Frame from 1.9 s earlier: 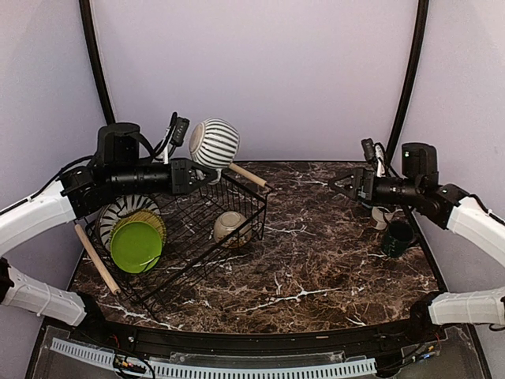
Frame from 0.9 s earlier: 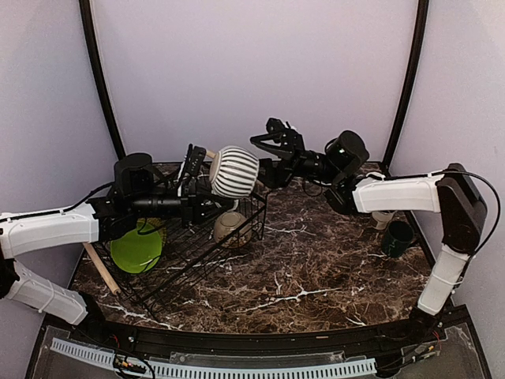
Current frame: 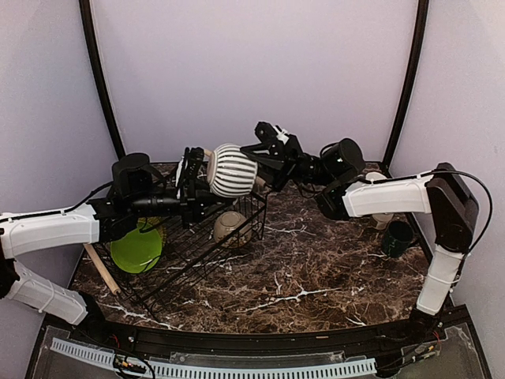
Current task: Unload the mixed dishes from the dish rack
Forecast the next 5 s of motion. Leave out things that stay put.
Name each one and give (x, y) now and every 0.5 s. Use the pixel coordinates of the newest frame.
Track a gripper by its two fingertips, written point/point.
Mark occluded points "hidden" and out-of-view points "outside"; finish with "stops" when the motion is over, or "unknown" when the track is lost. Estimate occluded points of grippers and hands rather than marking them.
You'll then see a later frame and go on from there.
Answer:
striped round mug: (232, 172) (258, 163) (308, 182) (367, 247) (394, 278) (400, 283) stops
robot's left gripper: (230, 197)/(231, 201) (224, 188)/(232, 207) (209, 179)/(218, 199) (210, 180)/(219, 200) (210, 182)/(218, 202) (210, 182)/(219, 201) (209, 187)/(227, 195) (208, 212)/(232, 206) (205, 238)/(228, 219) (217, 241)/(237, 219) (217, 240)/(236, 218)
robot's right gripper: (242, 153)/(239, 159) (257, 143)/(256, 145) (305, 158)/(306, 159) (356, 256)/(358, 255) (378, 278)/(380, 278) (384, 273)/(386, 274) (383, 259)/(398, 271) (390, 230)/(411, 250) (400, 215)/(423, 235) (405, 212)/(427, 231) (405, 212)/(427, 231)

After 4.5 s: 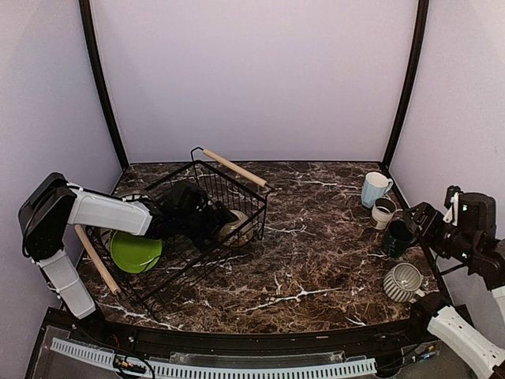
beige bowl with white interior: (235, 228) (236, 228) (237, 228) (237, 228) (237, 227) (238, 226) (239, 225) (240, 223) (241, 220) (240, 216) (239, 215)
robot's left gripper: (218, 241)/(237, 218) (217, 240)/(236, 218) (218, 239)/(236, 219) (222, 241)/(238, 218) (222, 246)/(237, 221) (224, 242)/(236, 221) (224, 239)/(235, 219) (225, 236)/(236, 217) (226, 232)/(235, 215) (227, 223)/(235, 206) (231, 217)/(237, 201)
robot's right gripper: (405, 212)/(427, 231) (405, 212)/(427, 231) (404, 211)/(426, 231) (401, 212)/(422, 231) (402, 212)/(423, 231) (401, 214)/(422, 233) (400, 213)/(420, 232) (397, 213)/(418, 231) (396, 213)/(417, 232) stops

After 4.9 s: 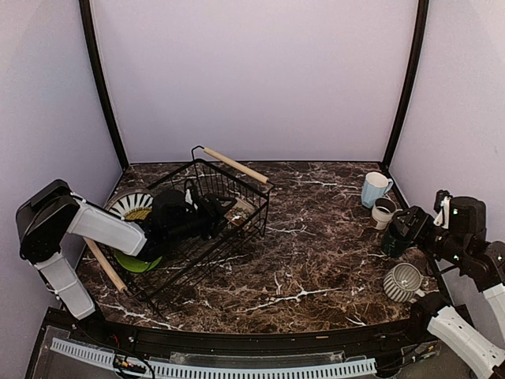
beige bowl with white interior: (239, 215) (239, 215) (238, 216) (236, 217) (233, 217) (233, 217) (233, 217) (228, 214) (216, 197) (237, 183) (269, 202)
robot's left gripper: (229, 217)/(236, 201) (236, 214)/(239, 202) (239, 212)/(240, 204) (239, 203)/(239, 201) (237, 207)/(243, 197) (207, 203)/(231, 197) (213, 217)/(228, 218) (214, 216)/(217, 217) (192, 188)/(194, 189) (218, 170)/(221, 171) (252, 186)/(255, 187)
robot's right gripper: (395, 215)/(415, 234) (394, 216)/(415, 234) (396, 215)/(416, 234) (396, 215)/(415, 234) (394, 215)/(414, 234) (389, 213)/(411, 231) (398, 199)/(419, 213) (374, 202)/(398, 213) (347, 193)/(368, 204) (289, 180)/(315, 181) (281, 196)/(303, 193)

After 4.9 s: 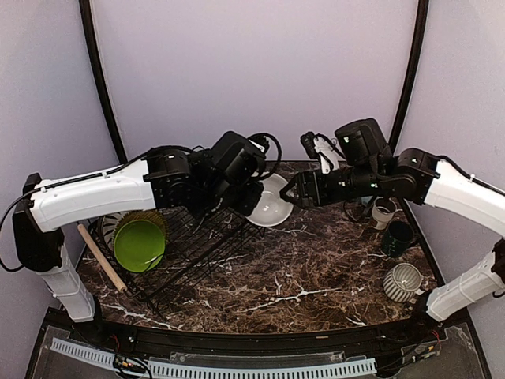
beige bowl with white interior: (267, 201) (280, 208) (295, 206) (338, 204) (328, 196) (331, 195) stops
robot's left gripper: (248, 185)/(250, 186) (260, 191)/(263, 192) (245, 183)/(274, 196) (222, 170)/(256, 183) (221, 176)/(254, 187) (187, 178)/(219, 185) (178, 177)/(211, 185) (164, 178)/(196, 184) (116, 176)/(146, 179) (109, 185)/(130, 194) (116, 186)/(128, 193)
robot's right gripper: (281, 195)/(303, 191) (290, 202)/(294, 201) (306, 202)/(309, 202) (353, 208)/(356, 208) (340, 205)/(343, 206) (341, 206)/(343, 208) (337, 204)/(346, 212) (335, 189)/(351, 201) (331, 202)/(351, 209) (332, 201)/(352, 202) (335, 199)/(354, 199)

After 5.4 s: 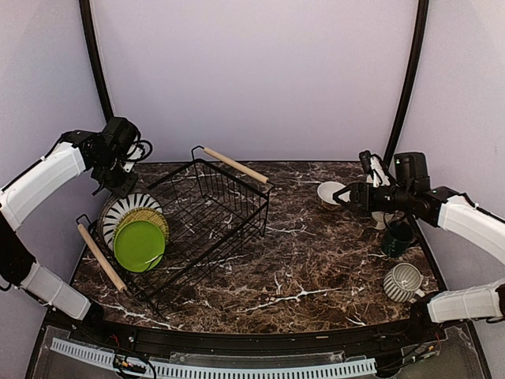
gray reindeer plate: (129, 220) (129, 220) (129, 220) (128, 220) (128, 217) (128, 209) (124, 188) (123, 164) (126, 135) (178, 124) (246, 166)
robot's left gripper: (117, 185)/(127, 191) (123, 187)/(129, 192) (125, 194)/(130, 197) (125, 195)/(128, 197) (125, 191)/(127, 193) (122, 184)/(123, 186) (115, 168)/(116, 169) (109, 145)/(110, 146) (103, 122)/(105, 122) (142, 116)/(143, 116) (215, 161)/(215, 160)
robot's right gripper: (334, 197)/(352, 197) (333, 196)/(351, 196) (333, 196)/(350, 196) (331, 196)/(348, 196) (330, 191)/(347, 192) (330, 191)/(347, 192) (330, 190)/(347, 192) (330, 189)/(346, 192) (325, 189)/(342, 192) (300, 177)/(311, 184) (293, 171)/(296, 181)

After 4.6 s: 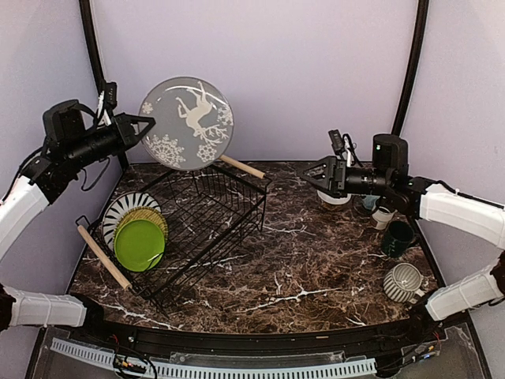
gray reindeer plate: (186, 123) (256, 173) (263, 182) (292, 187) (324, 214) (337, 232) (336, 238) (337, 241) stops
robot's left gripper: (152, 121)/(153, 121) (219, 163)/(220, 162) (229, 171)/(230, 171) (226, 169)/(238, 162) (211, 168)/(229, 164) (207, 170)/(226, 166) (205, 172)/(226, 169) (199, 175)/(223, 175) (142, 166)/(172, 167) (108, 181)/(139, 184) (114, 192)/(136, 195)
robot's right gripper: (297, 174)/(306, 182) (293, 174)/(296, 184) (295, 184)/(295, 187) (315, 194)/(316, 196) (366, 201)/(367, 202) (360, 234)/(360, 235) (356, 235)/(360, 240) (354, 228)/(368, 244) (357, 217)/(373, 235) (358, 202)/(373, 220) (356, 201)/(370, 217)

